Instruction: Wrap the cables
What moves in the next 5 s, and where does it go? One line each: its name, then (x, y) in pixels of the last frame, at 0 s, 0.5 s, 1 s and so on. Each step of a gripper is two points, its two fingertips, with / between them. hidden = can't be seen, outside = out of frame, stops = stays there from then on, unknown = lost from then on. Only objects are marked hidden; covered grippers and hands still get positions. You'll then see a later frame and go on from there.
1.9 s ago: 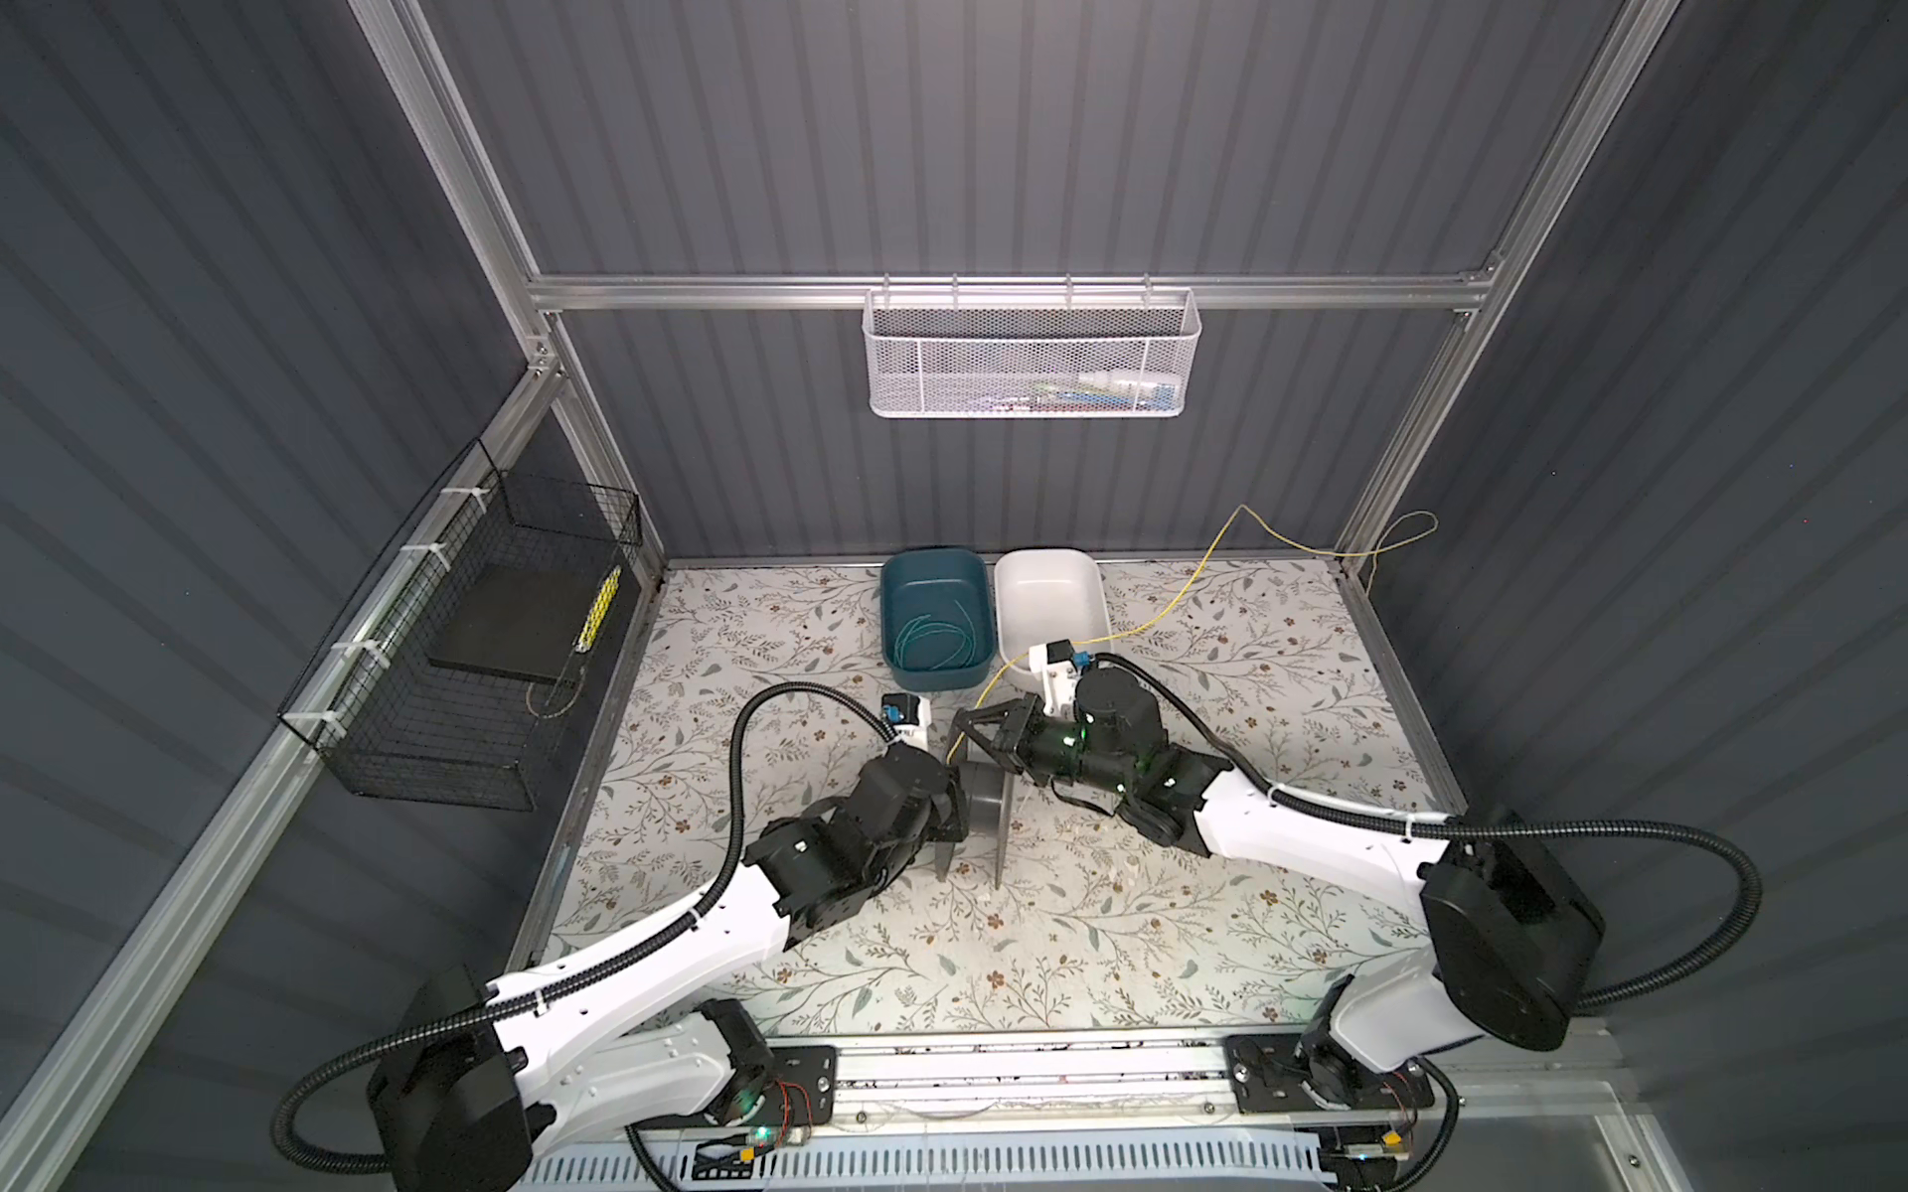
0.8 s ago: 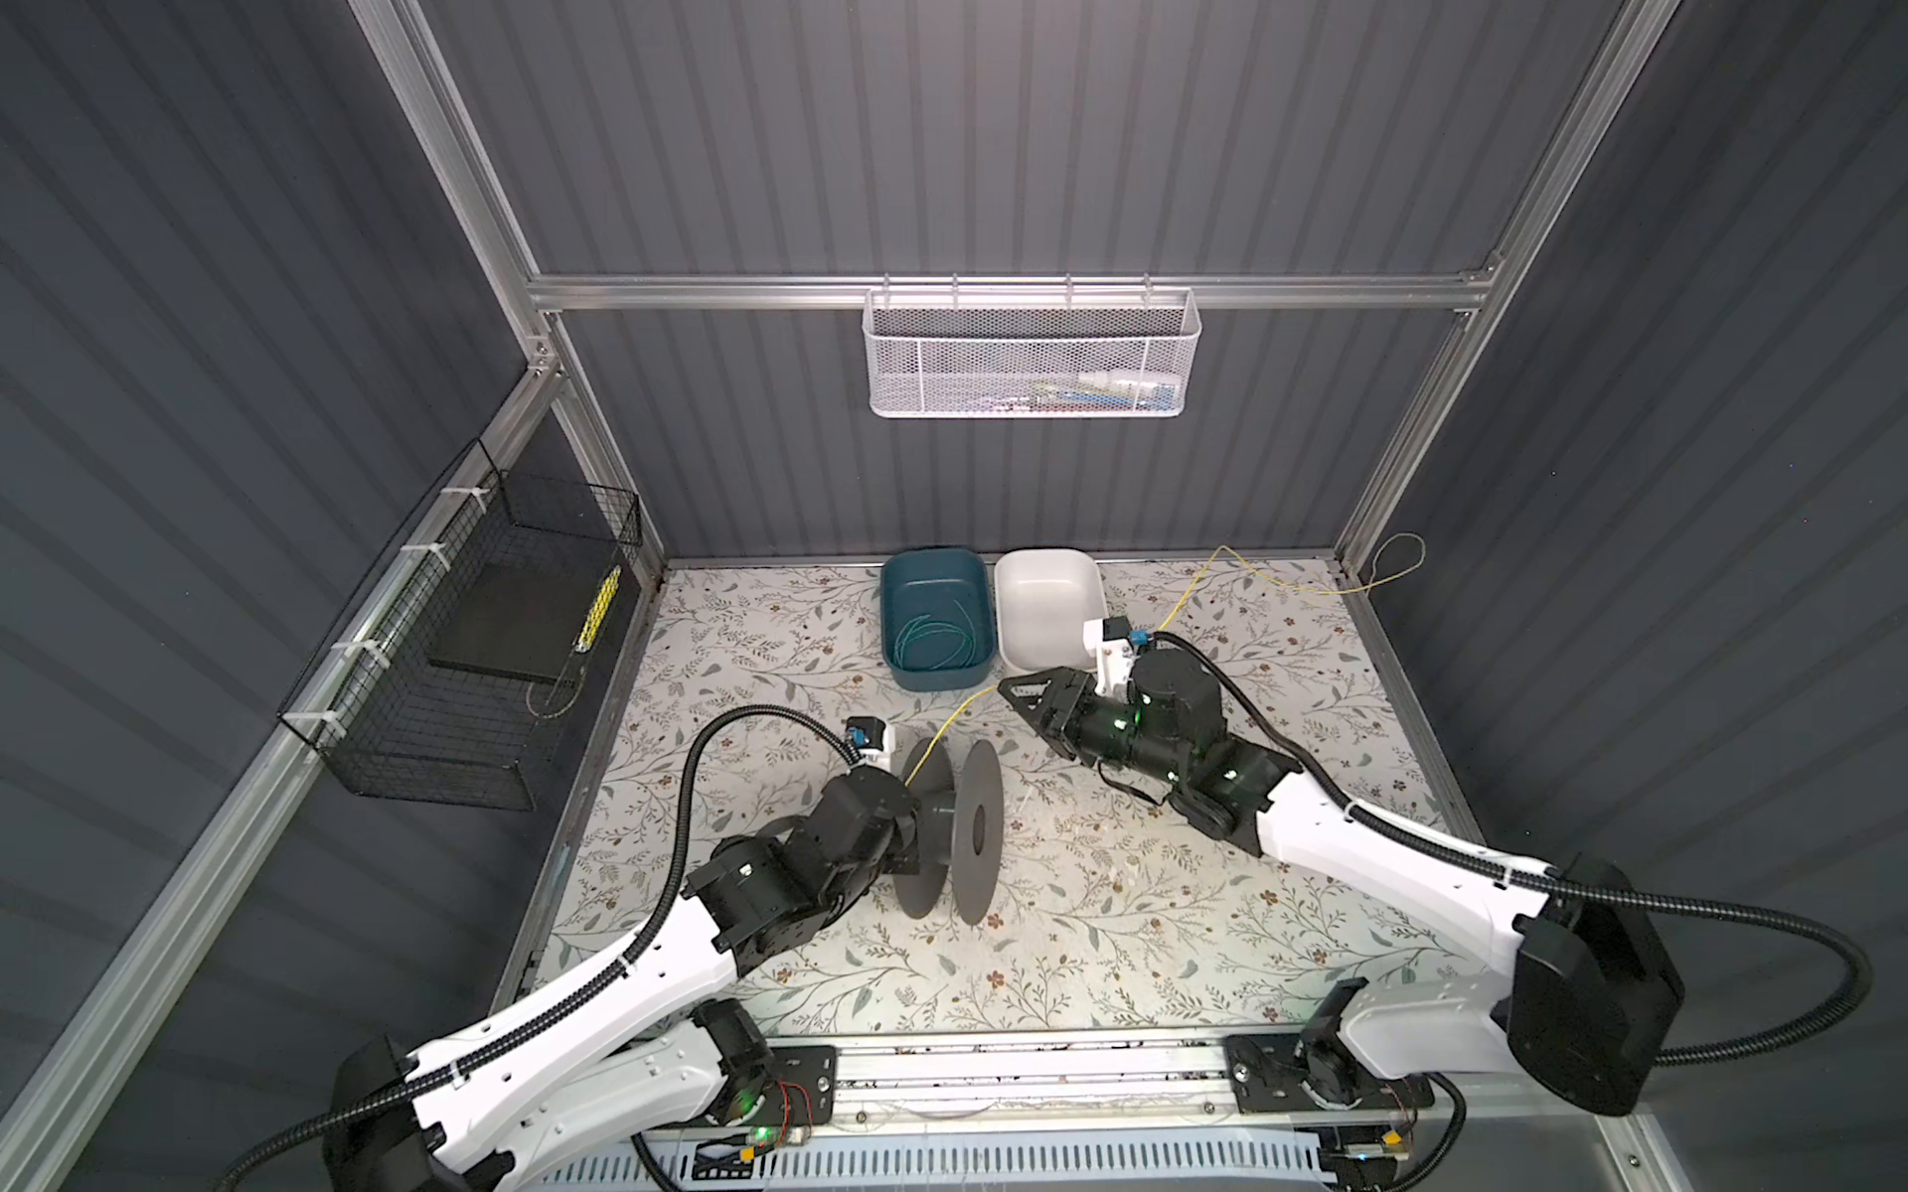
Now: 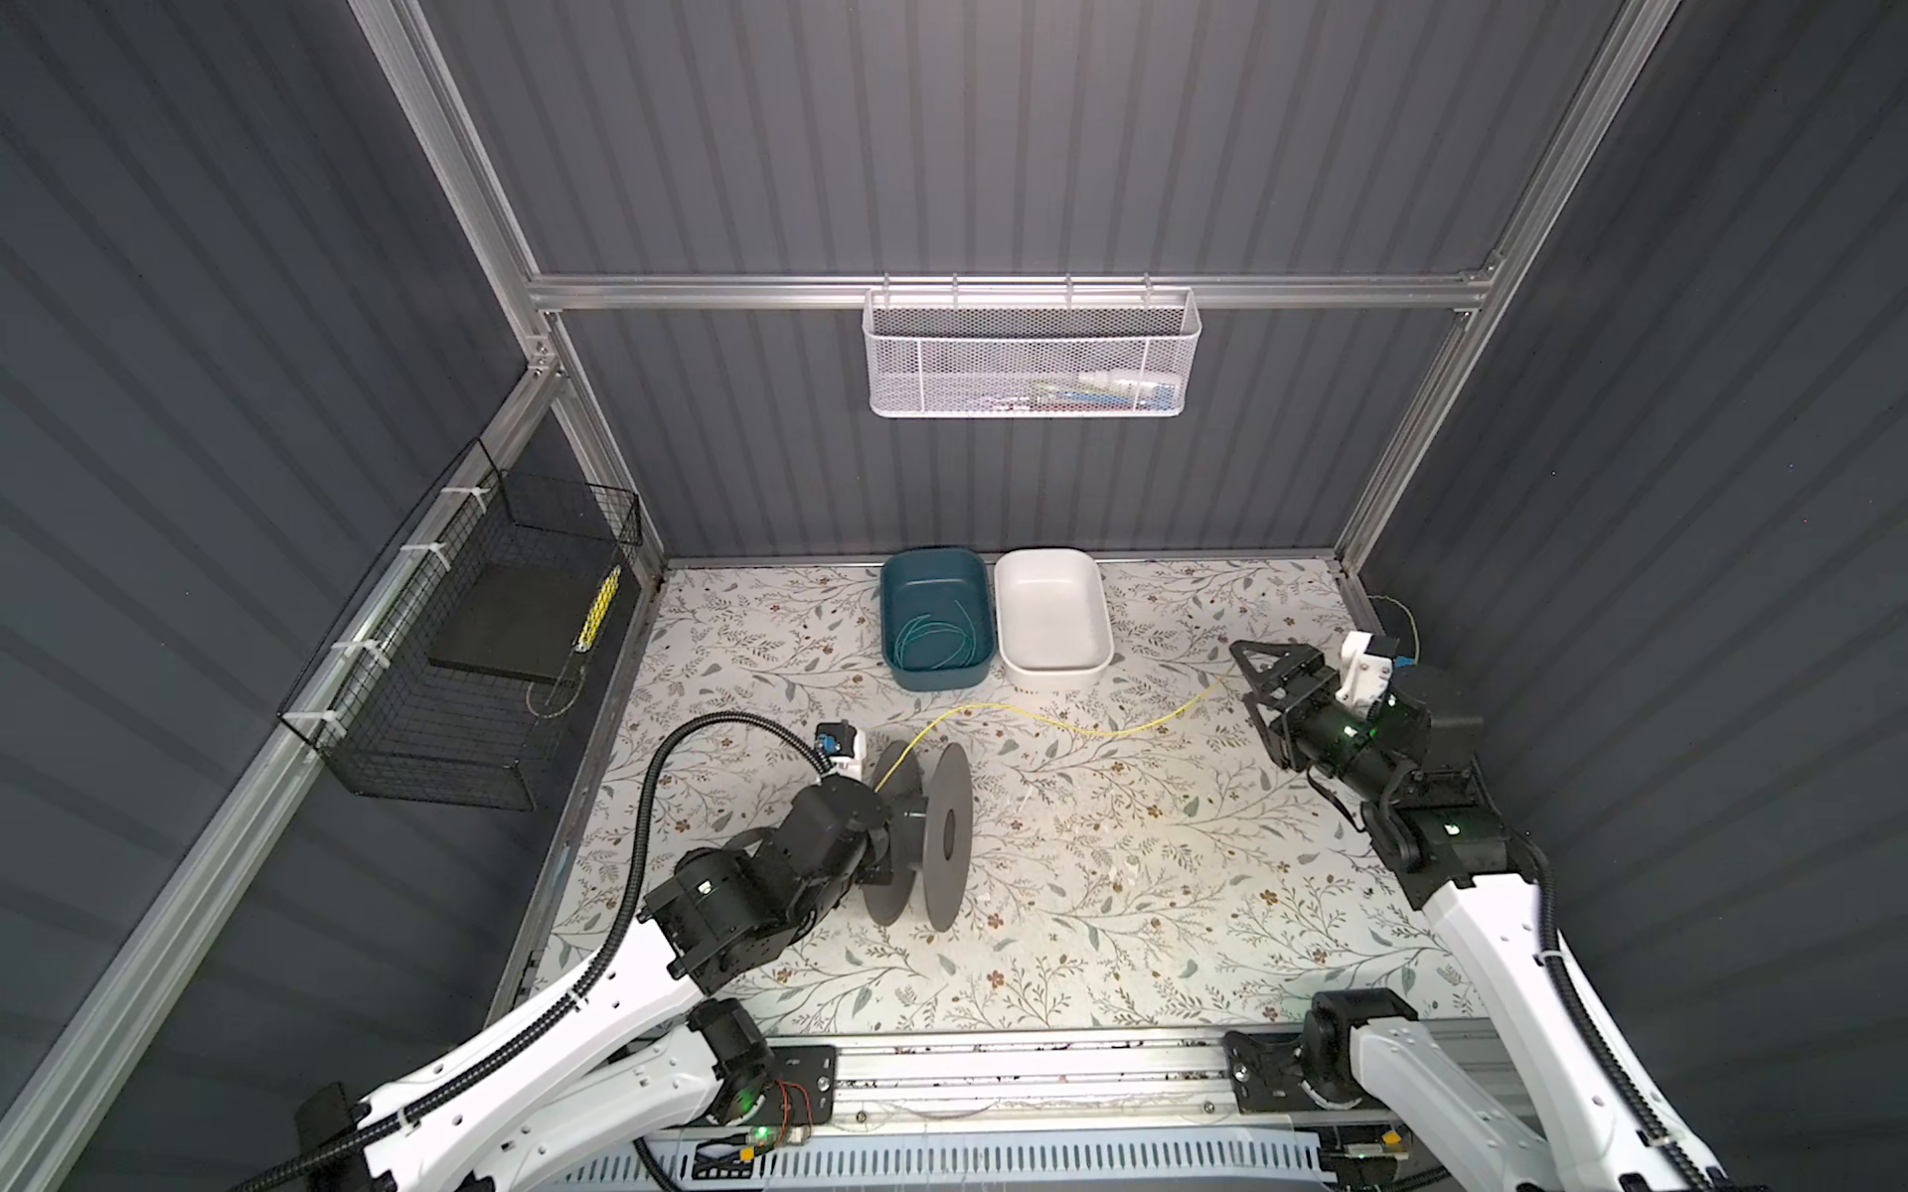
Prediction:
gray spool: (921, 834) (913, 832) (904, 834) (892, 843) (891, 843) (886, 845) (880, 847) (874, 849) (923, 774) (916, 624) (907, 544)
yellow cable: (1166, 718) (1157, 714) (1148, 707) (1142, 712) (1139, 709) (1138, 698) (1137, 686) (1136, 674) (1097, 696) (1111, 664) (1095, 742)
left gripper: (900, 819)/(897, 852) (892, 817)/(889, 852) (883, 819)/(880, 855) (874, 825)/(871, 861) (873, 825)/(870, 861) (864, 825)/(858, 862) (854, 825)/(845, 863) (844, 825)/(833, 864) (883, 745)/(873, 792) (880, 609)/(879, 662) (882, 543)/(888, 589)
right gripper: (1231, 644)/(1243, 697) (1246, 676)/(1243, 734) (1249, 659)/(1241, 705) (1249, 642)/(1237, 678) (1244, 663)/(1234, 704) (1248, 644)/(1243, 678) (1253, 622)/(1251, 647) (1258, 600)/(1260, 616) (1228, 671)/(1233, 681) (1186, 707)/(1190, 716) (1164, 748)/(1167, 757)

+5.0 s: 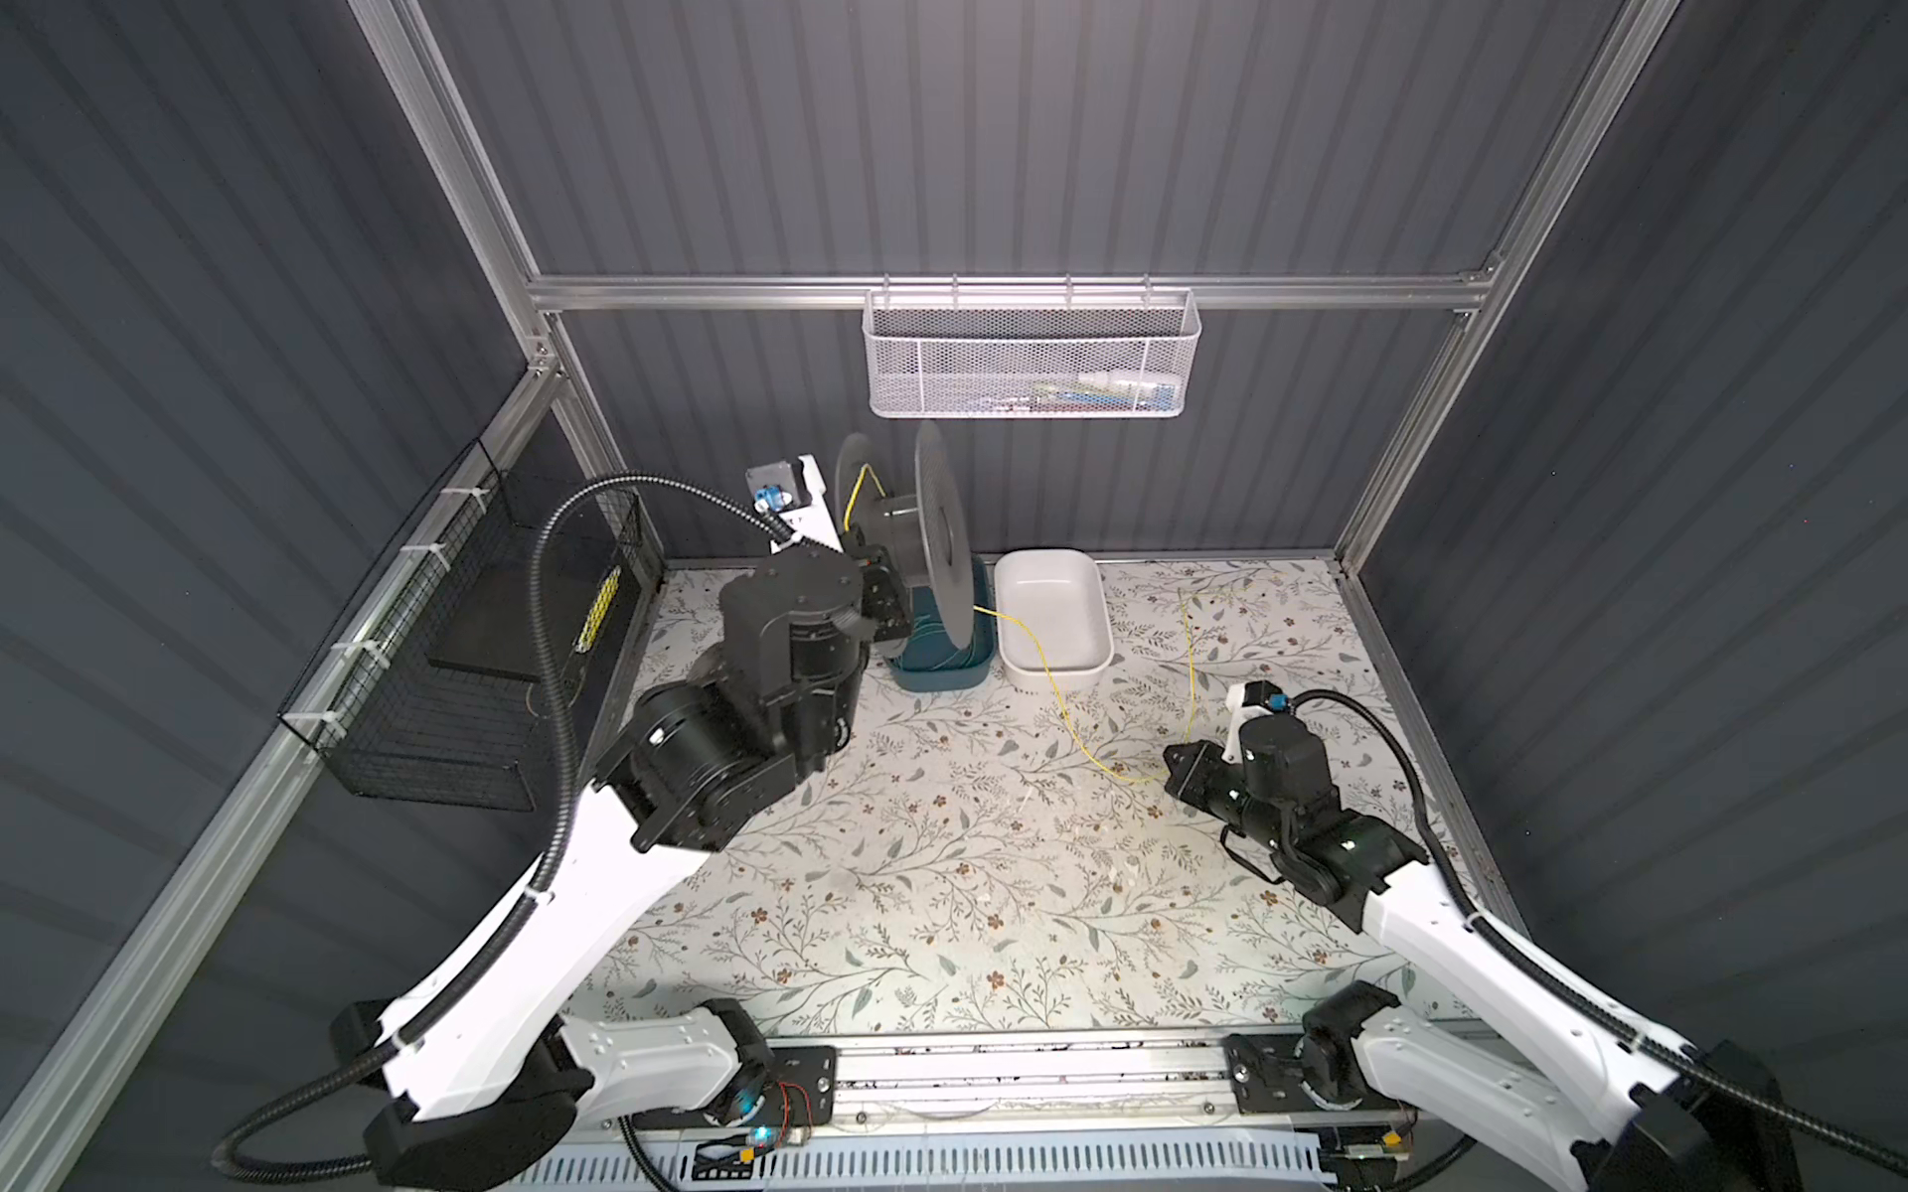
gray spool: (906, 539) (899, 574) (895, 617) (894, 688) (938, 763) (963, 799) (960, 808) (972, 754) (987, 665) (991, 640) (1013, 680)
yellow cable: (1094, 748) (1199, 681) (1205, 641) (1175, 513) (1169, 433) (1151, 524) (1145, 623) (1160, 659) (1133, 742) (1168, 684) (1194, 564)
left gripper: (882, 539)/(888, 584) (885, 564)/(891, 601) (888, 603)/(894, 636) (888, 668)/(892, 701) (932, 740)/(931, 773) (954, 778)/(945, 811) (945, 781)/(936, 817) (942, 730)/(933, 769) (951, 647)/(951, 688) (967, 624)/(973, 662) (993, 660)/(997, 695)
right gripper: (1163, 751)/(1166, 760) (1178, 741)/(1181, 750) (1166, 708)/(1169, 717) (1134, 583)/(1139, 592) (1123, 505)/(1127, 514) (1160, 480)/(1163, 489) (1187, 554)/(1189, 563) (1207, 620)/(1210, 629) (1160, 724)/(1163, 733) (1112, 719)/(1114, 730) (1061, 676)/(1061, 688)

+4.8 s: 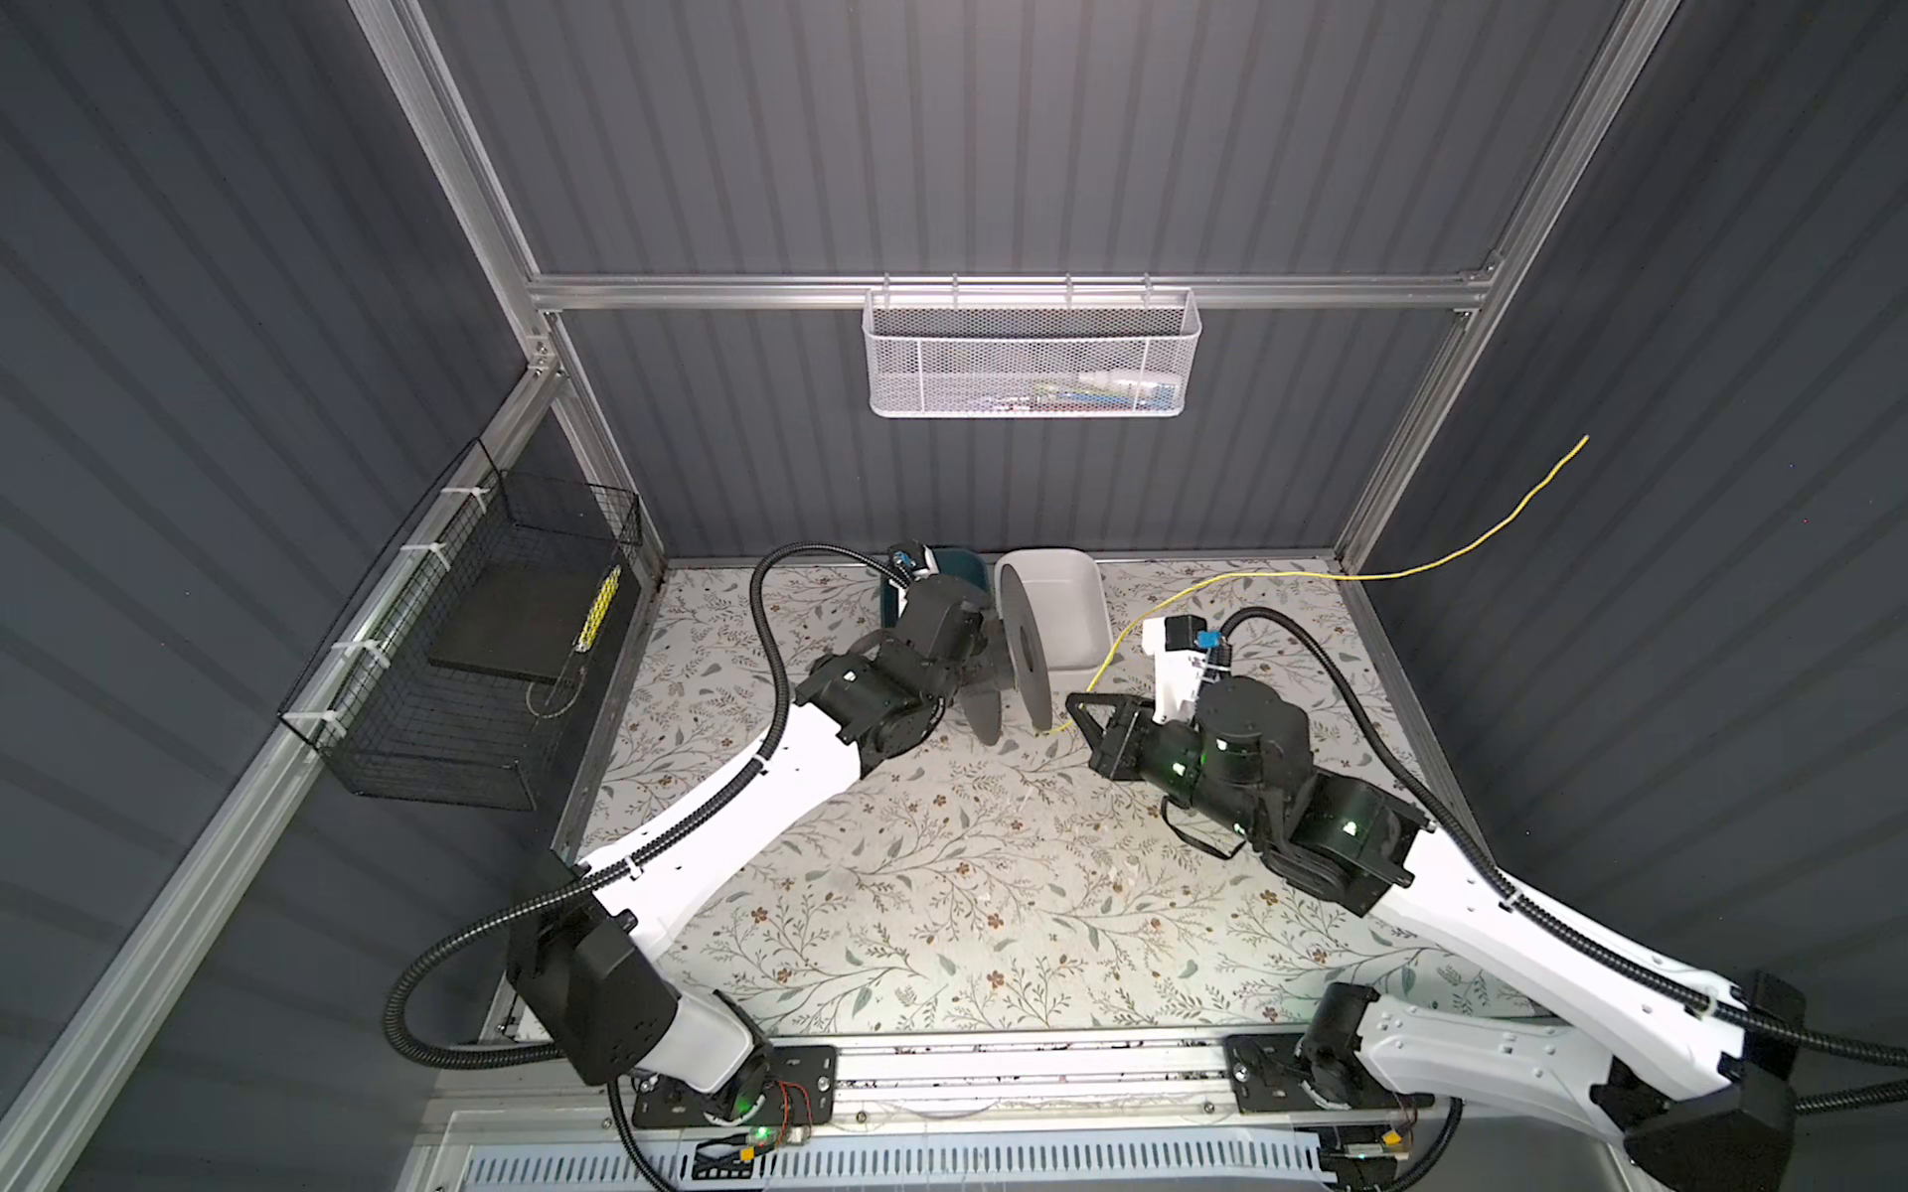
gray spool: (1002, 653) (1029, 721) (1044, 743) (1043, 763) (1040, 812) (1040, 818) (1046, 811) (1052, 805) (1043, 814) (1044, 787) (1071, 722)
yellow cable: (1198, 584) (1188, 535) (1187, 524) (1161, 537) (1108, 568) (1104, 569) (1112, 570) (1124, 581) (1146, 618) (1129, 676) (1136, 704)
left gripper: (981, 635)/(987, 670) (1011, 699)/(1012, 732) (1026, 722)/(1026, 755) (1029, 743)/(1025, 776) (1031, 791)/(1022, 824) (1029, 797)/(1020, 830) (1033, 792)/(1026, 824) (1035, 787)/(1029, 820) (1025, 794)/(1017, 827) (1017, 762)/(1006, 801) (1033, 698)/(1025, 744)
right gripper: (1067, 694)/(1067, 706) (1050, 650)/(1050, 659) (1057, 628)/(1059, 637) (1067, 619)/(1070, 628) (1083, 579)/(1085, 588) (1100, 542)/(1103, 551) (1113, 528)/(1116, 537) (1131, 524)/(1134, 533) (1160, 565)/(1163, 574) (1176, 635)/(1179, 644) (1175, 693)/(1178, 702)

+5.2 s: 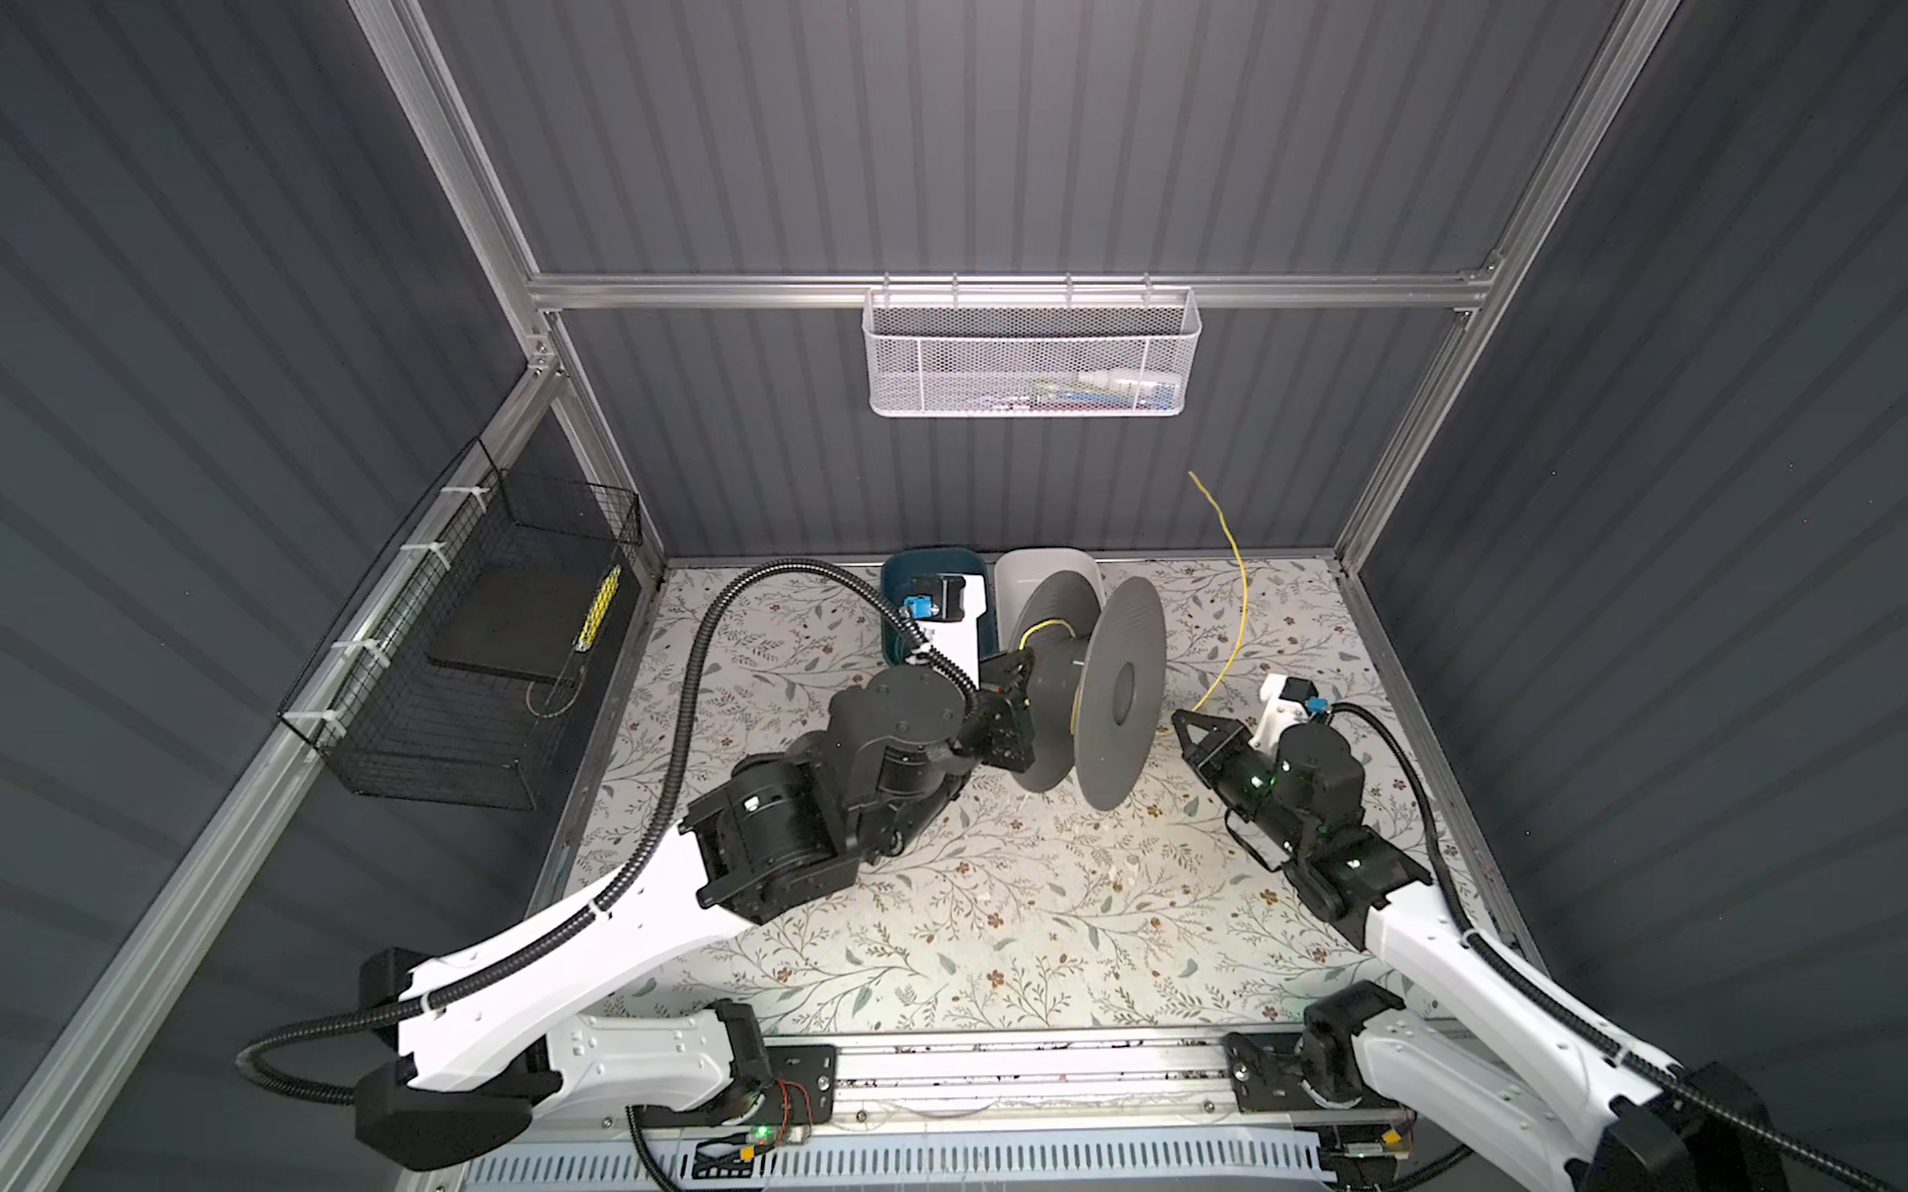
gray spool: (1088, 688) (1031, 632) (1059, 702) (1073, 756) (1066, 791) (1064, 824) (1062, 827) (1061, 824) (1059, 817) (1058, 814) (1039, 785)
yellow cable: (1148, 706) (1088, 709) (1109, 694) (1116, 682) (1110, 696) (1109, 723) (1118, 739) (1114, 749) (1101, 755) (1088, 763) (1062, 761)
left gripper: (1046, 668)/(1040, 715) (1008, 617)/(1014, 656) (1040, 685)/(1043, 719) (1056, 736)/(1056, 768) (1055, 769)/(1052, 802) (1058, 800)/(1051, 833) (1056, 803)/(1048, 836) (1052, 801)/(1042, 834) (1045, 795)/(1035, 827) (1040, 793)/(1029, 825) (1011, 759)/(1003, 798)
right gripper: (1172, 712)/(1175, 721) (1136, 733)/(1139, 742) (1108, 710)/(1109, 719) (1097, 690)/(1098, 699) (1107, 665)/(1110, 674) (1141, 612)/(1143, 621) (1165, 571)/(1166, 580) (1169, 565)/(1169, 574) (1159, 584)/(1161, 593) (1151, 608)/(1154, 617) (1147, 637)/(1150, 646)

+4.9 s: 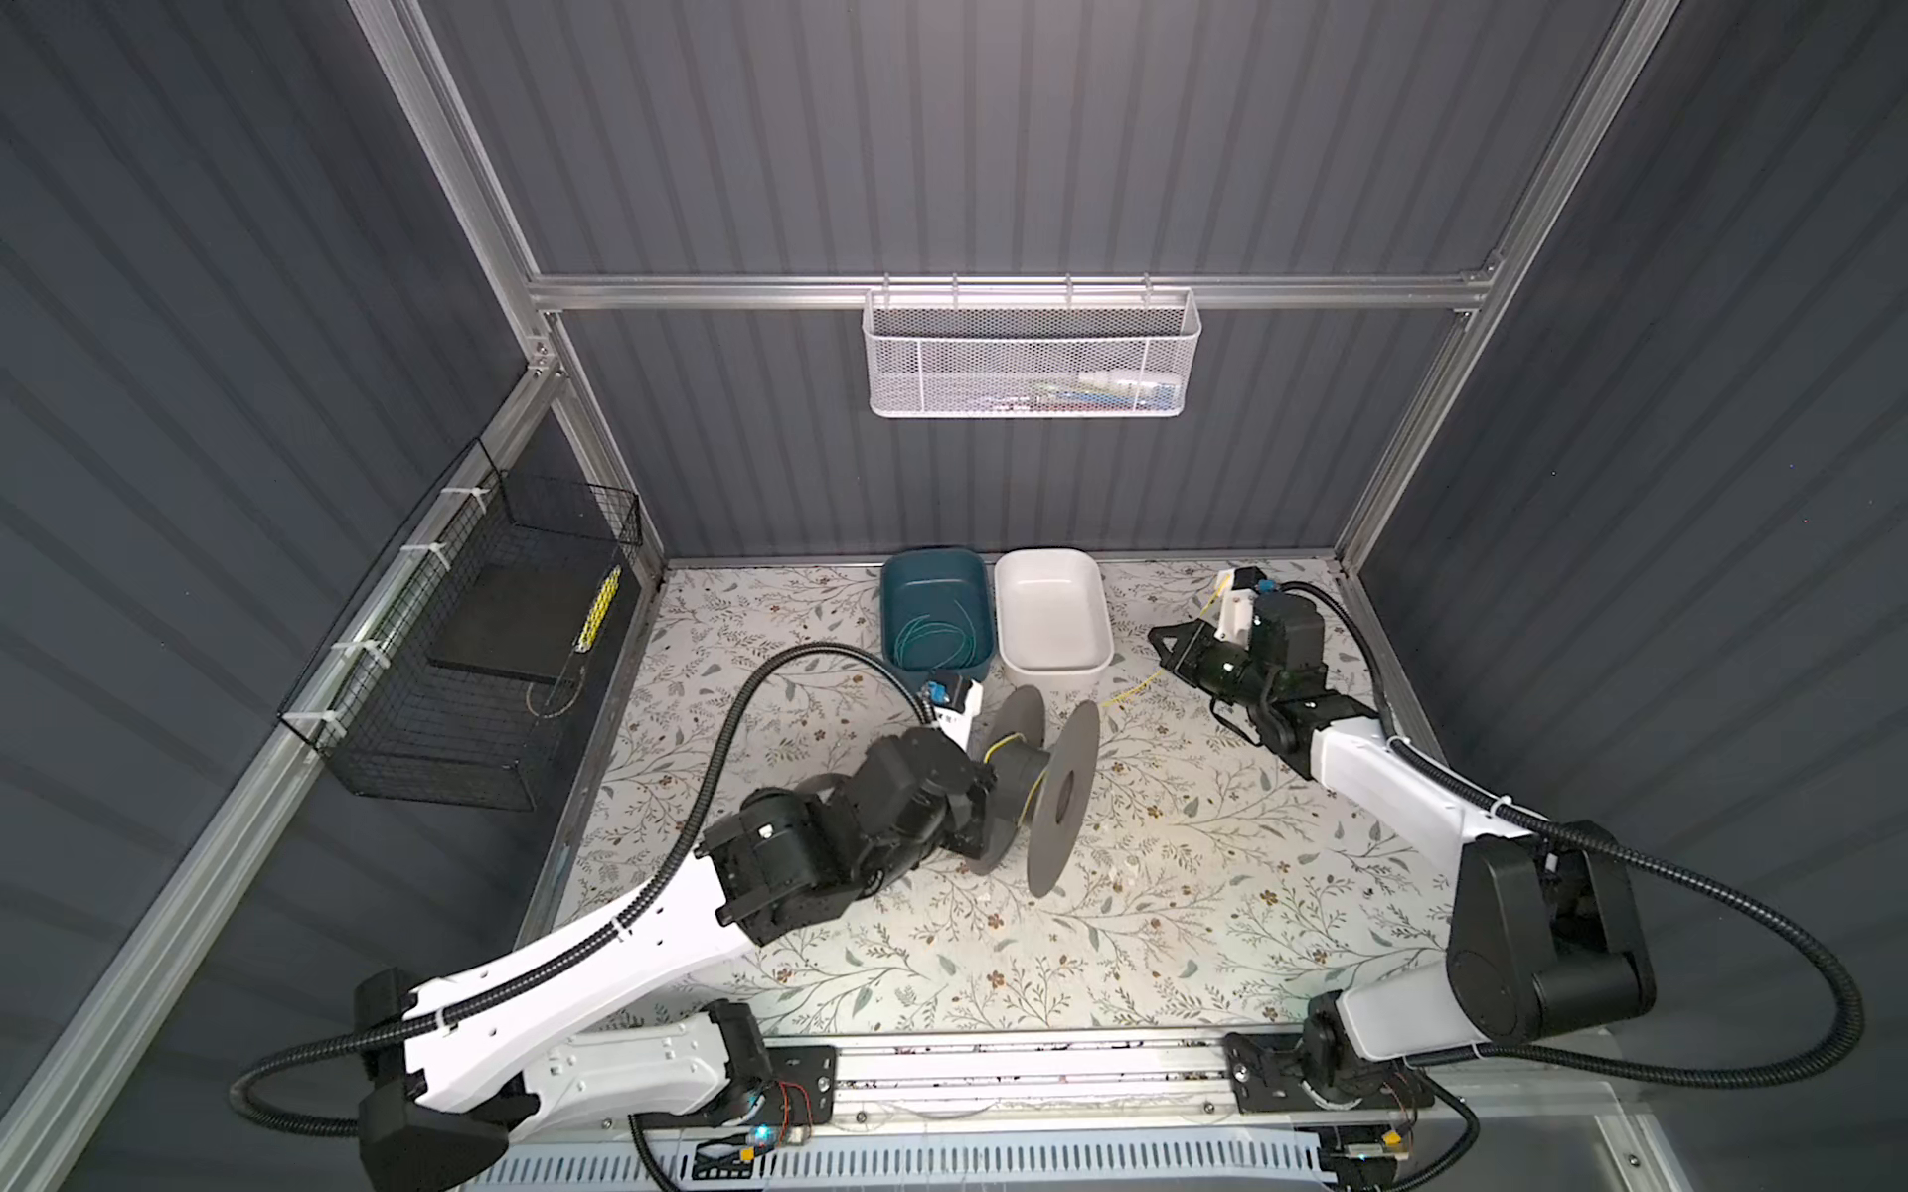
gray spool: (1037, 790) (1052, 757) (1045, 696) (1043, 701) (1041, 708) (1036, 743) (1044, 794) (1042, 802) (1021, 759) (998, 763) (996, 766)
yellow cable: (1061, 763) (1064, 745) (1062, 713) (1054, 717) (1045, 718) (1039, 752) (1049, 796) (1050, 802) (1040, 761) (1019, 769) (1014, 772)
left gripper: (1011, 763)/(1002, 802) (1017, 730)/(1014, 772) (1017, 680)/(1021, 719) (1019, 686)/(1028, 723) (1017, 694)/(1029, 727) (1012, 728)/(1024, 759) (1023, 769)/(1046, 778) (1023, 778)/(1050, 783) (996, 735)/(1023, 743) (975, 733)/(1001, 742) (972, 736)/(999, 745)
right gripper: (1148, 629)/(1151, 638) (1145, 691)/(1148, 700) (1121, 733)/(1124, 742) (1087, 742)/(1087, 751) (1064, 719)/(1062, 730) (1054, 742)/(1054, 751) (1067, 738)/(1067, 747) (1135, 722)/(1135, 731) (1137, 775)/(1137, 784) (1132, 788)/(1132, 796) (1118, 802)/(1118, 808)

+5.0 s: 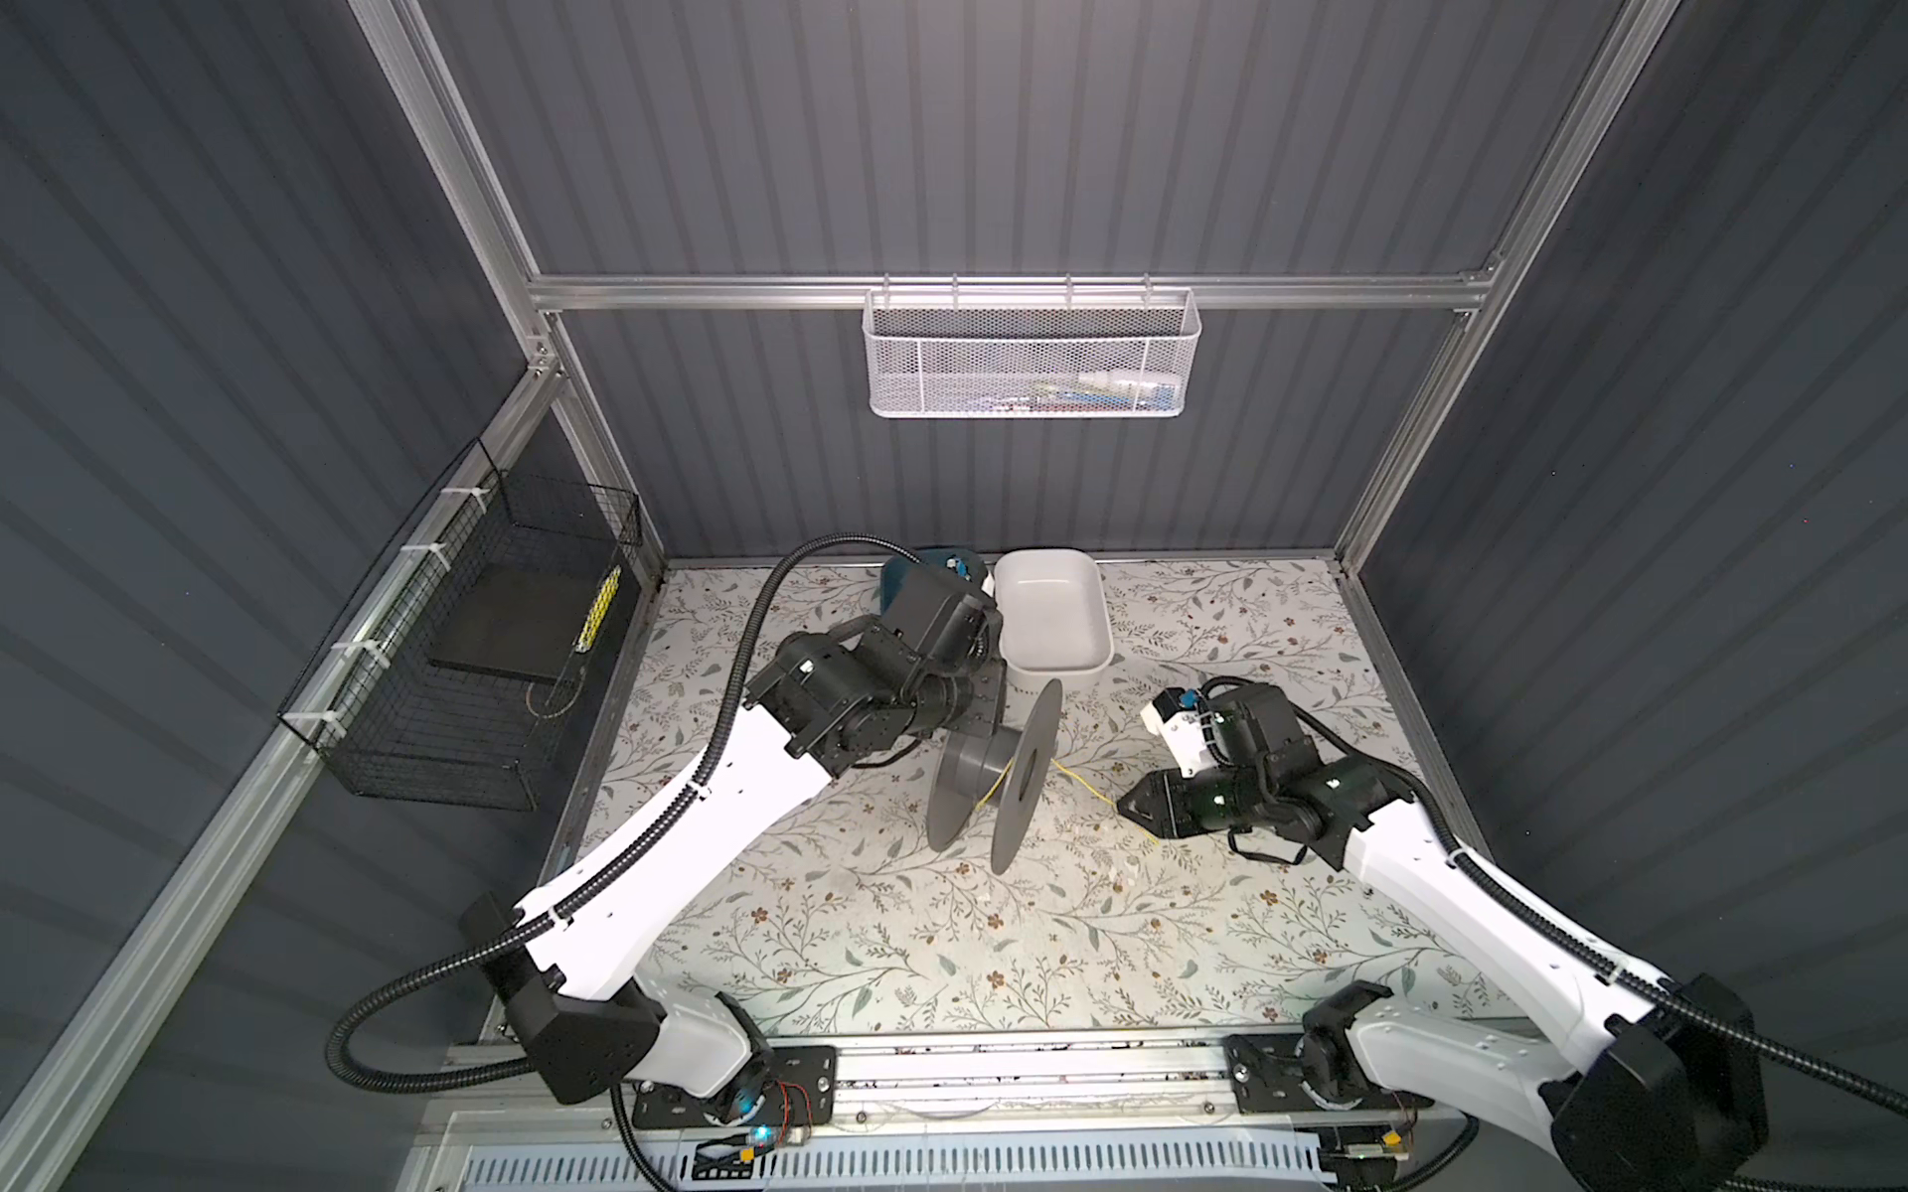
gray spool: (996, 766) (996, 766) (999, 751) (992, 758) (986, 766) (987, 780) (990, 785) (999, 780) (1016, 778) (1035, 781) (1051, 789)
left gripper: (972, 736)/(999, 745) (972, 736)/(999, 745) (972, 721)/(999, 727) (969, 730)/(996, 735) (967, 739)/(994, 742) (969, 753)/(995, 758) (972, 762)/(994, 769) (981, 761)/(1000, 775) (1000, 762)/(1018, 782) (1021, 770)/(1038, 790) (1027, 794)/(1046, 810)
right gripper: (1118, 802)/(1118, 808) (1118, 814)/(1121, 819) (1106, 843)/(1109, 852) (1077, 804)/(1079, 813) (1049, 764)/(1049, 773) (1036, 725)/(1036, 734) (1036, 707)/(1038, 716) (1034, 712)/(1037, 721) (1046, 713)/(1050, 722) (1071, 709)/(1077, 718) (1107, 711)/(1111, 720)

